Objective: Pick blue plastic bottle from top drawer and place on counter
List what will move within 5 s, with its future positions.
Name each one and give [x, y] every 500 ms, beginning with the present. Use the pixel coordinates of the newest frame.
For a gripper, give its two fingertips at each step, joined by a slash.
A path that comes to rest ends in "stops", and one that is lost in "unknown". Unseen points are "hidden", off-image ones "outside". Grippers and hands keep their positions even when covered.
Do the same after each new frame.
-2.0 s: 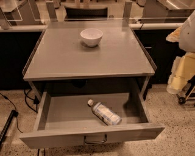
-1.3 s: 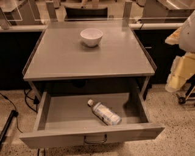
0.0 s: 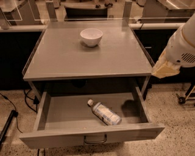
robot gripper with yellow fingers: [154, 76]/[152, 73] [144, 84]/[142, 82] [135, 93]/[133, 90] [132, 95]/[130, 92] [126, 101]/[124, 98] [120, 104]/[118, 102] [114, 108]/[112, 105] [109, 111]/[109, 105] [103, 120]/[110, 103] [103, 121]/[111, 104] [103, 122]/[113, 104]

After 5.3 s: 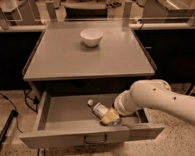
clear plastic bottle with blue label: [105, 113] [105, 113] [105, 113] [105, 113] [105, 113] [106, 111] [107, 111] [104, 107] [100, 101] [99, 98] [98, 96]
robot gripper with yellow fingers: [103, 122]/[113, 105] [104, 123]/[113, 106] [104, 124]/[113, 108] [104, 125]/[113, 109] [105, 126]/[113, 110] [107, 124]/[113, 111] [108, 123]/[115, 111] [107, 119]/[113, 105] [105, 112]/[108, 96] [106, 110]/[107, 93] [106, 108]/[106, 90]

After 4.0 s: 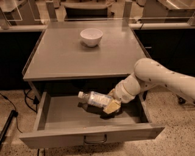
clear plastic bottle with blue label: [100, 101] [99, 98] [98, 96] [97, 93] [101, 74] [100, 73] [97, 70] [97, 66] [97, 64] [96, 61] [95, 58]
robot gripper with yellow fingers: [105, 112]/[108, 96] [106, 110]/[107, 93] [106, 108]/[106, 90] [106, 105]/[105, 87] [109, 86]/[108, 67] [108, 84]/[107, 66] [107, 81]/[105, 63] [106, 77]/[104, 59] [105, 74]/[104, 57] [104, 72]/[104, 55] [103, 68]/[102, 51]

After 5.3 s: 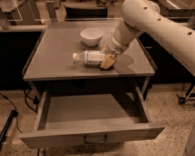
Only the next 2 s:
robot gripper with yellow fingers: [103, 68]/[102, 51] [103, 68]/[102, 51] [103, 69]/[103, 48] [104, 70]/[103, 42] [105, 71]/[104, 37]

